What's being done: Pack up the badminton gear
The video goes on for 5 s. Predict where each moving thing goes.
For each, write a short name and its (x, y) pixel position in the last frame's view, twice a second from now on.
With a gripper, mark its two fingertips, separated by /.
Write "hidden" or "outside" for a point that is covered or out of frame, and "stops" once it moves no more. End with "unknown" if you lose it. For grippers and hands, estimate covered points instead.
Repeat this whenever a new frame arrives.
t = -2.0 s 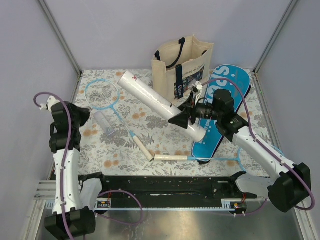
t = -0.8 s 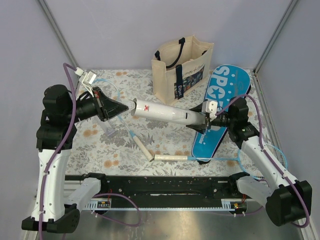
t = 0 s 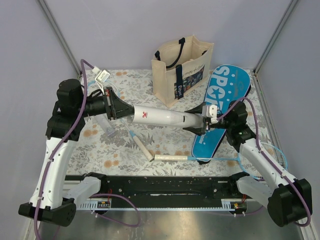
white shuttlecock tube: (170, 118) (168, 118) (167, 117) (169, 114) (178, 109) (193, 96) (204, 94) (206, 95) stops
robot's left gripper: (138, 110)/(138, 110) (141, 113)/(142, 114) (130, 108)/(136, 111) (109, 101)/(123, 102) (97, 108)/(113, 103) (123, 118)/(134, 114) (154, 123)/(160, 122) (161, 128)/(165, 127) (162, 131)/(164, 131) stops
robot's right gripper: (183, 128)/(184, 112) (181, 127)/(183, 112) (181, 127)/(183, 112) (181, 125)/(184, 111) (183, 124)/(189, 111) (194, 112)/(204, 103) (201, 112)/(212, 104) (202, 113)/(214, 105) stops

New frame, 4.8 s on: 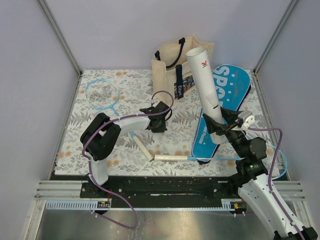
white shuttlecock tube: (207, 97) (205, 97) (192, 101) (174, 111) (169, 114) (169, 113) (169, 116) (168, 118) (166, 120) (164, 122) (163, 123)
clear tube lid: (163, 134) (162, 134) (144, 114) (124, 94) (130, 94) (135, 104) (136, 108) (136, 113) (134, 116) (133, 118) (132, 120)
robot's left gripper: (162, 131)/(162, 131) (157, 131)/(157, 131) (139, 115)/(139, 115) (120, 98)/(120, 98) (128, 97)/(128, 97) (133, 107)/(133, 107) (132, 112)/(132, 112) (133, 116)/(133, 116) (131, 117)/(131, 117) (131, 120)/(131, 120) (129, 123)/(131, 122)
robot's right gripper: (204, 113)/(216, 106) (202, 113)/(213, 106) (194, 117)/(204, 108) (182, 125)/(189, 112) (183, 124)/(189, 111) (184, 122)/(189, 109) (183, 124)/(188, 111) (183, 127)/(188, 114) (182, 128)/(186, 115) (182, 130)/(186, 117) (181, 131)/(184, 117)

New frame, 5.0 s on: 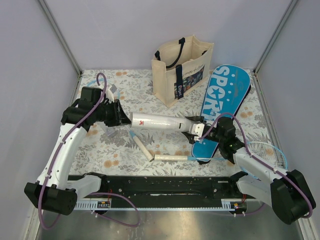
white shuttlecock tube: (163, 123) (163, 123) (163, 123) (161, 122) (161, 120) (153, 103) (141, 98) (139, 99) (141, 106) stops
clear tube lid: (131, 120) (131, 120) (132, 118) (132, 112) (124, 104) (127, 71) (125, 66) (127, 70) (129, 79) stops
robot's left gripper: (128, 123)/(131, 122) (127, 120)/(132, 119) (128, 118)/(133, 117) (127, 112)/(132, 111) (100, 98)/(116, 93) (88, 116)/(106, 108) (86, 129)/(103, 120) (86, 128)/(103, 119) (86, 127)/(103, 119) (111, 126)/(126, 124) (146, 137)/(154, 149)
robot's right gripper: (181, 131)/(184, 117) (181, 131)/(184, 118) (180, 133)/(184, 120) (175, 135)/(180, 123) (170, 133)/(175, 120) (154, 114)/(163, 108) (140, 108)/(151, 105) (136, 106)/(147, 104) (138, 105)/(151, 103) (158, 119)/(170, 121) (190, 113)/(201, 118)

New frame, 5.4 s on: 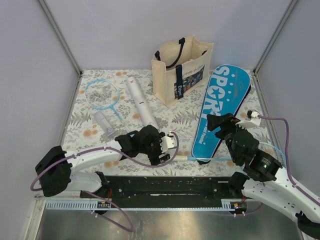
blue badminton racket: (224, 160) (224, 160) (221, 151) (222, 132) (222, 116) (221, 111) (223, 106) (232, 101) (243, 99) (254, 99) (265, 103)
robot's left gripper: (162, 148)/(165, 162) (169, 155)/(170, 166) (169, 156)/(170, 161) (170, 155)/(172, 159) (172, 151)/(175, 154) (174, 151)/(177, 153) (177, 151)/(180, 153) (171, 142)/(180, 151) (164, 136)/(175, 147) (174, 128)/(186, 135) (199, 145)/(208, 155)
robot's right gripper: (208, 114)/(219, 120) (212, 114)/(223, 120) (209, 115)/(219, 121) (201, 120)/(211, 125) (197, 125)/(208, 131) (197, 122)/(204, 127) (197, 117)/(197, 117) (212, 122)/(212, 122) (220, 123)/(220, 123) (228, 130)/(228, 130) (239, 133)/(239, 133)

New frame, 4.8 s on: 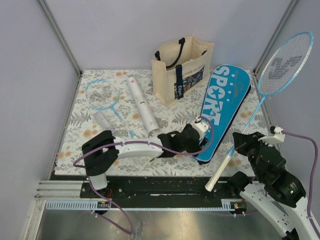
blue badminton racket: (262, 103) (271, 104) (268, 104) (260, 104) (263, 104) (257, 106) (247, 111) (240, 121) (233, 127) (223, 128) (216, 127)
blue SPORT racket cover: (221, 111) (221, 111) (220, 109) (218, 106) (218, 106) (218, 106) (219, 106) (218, 104) (218, 103) (217, 104) (216, 106)
robot's left gripper: (191, 139)/(201, 147) (204, 147)/(213, 157) (209, 152)/(209, 152) (201, 142)/(202, 142) (198, 143)/(203, 149) (201, 146)/(201, 146) (202, 138)/(202, 138) (196, 132)/(196, 132) (196, 129)/(196, 129) (200, 132)/(200, 132) (198, 139)/(198, 139)
robot's right gripper: (235, 132)/(235, 132) (243, 133)/(243, 133) (242, 134)/(242, 134) (234, 134)/(234, 134) (236, 134)/(236, 134) (235, 134)/(235, 134) (225, 137)/(225, 137) (226, 137)/(226, 137) (216, 138)/(216, 138) (207, 137)/(207, 137) (205, 136)/(205, 136)

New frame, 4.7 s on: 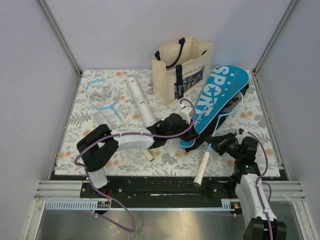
blue badminton racket: (218, 130) (217, 124) (222, 121) (227, 117) (223, 113) (219, 116) (218, 116) hidden hidden hidden hidden
blue SPORT racket cover: (217, 105) (216, 107) (219, 110) (223, 114) (221, 113) (215, 114) stops
robot's left gripper: (199, 135)/(199, 135) (198, 141)/(198, 141) (198, 143)/(198, 143) (196, 150)/(196, 150) (195, 147)/(195, 147) (194, 148)/(194, 148) (193, 147)/(193, 147) (187, 144)/(194, 146) (153, 126)/(162, 124) (135, 136)/(143, 132) (135, 143)/(141, 139)
robot's right gripper: (205, 138)/(205, 138) (206, 133)/(206, 133) (209, 129)/(209, 129) (214, 122)/(214, 122) (211, 119)/(211, 119) (211, 117)/(214, 124) (214, 127)/(220, 136) (218, 128)/(224, 136) (215, 126)/(222, 132) stops

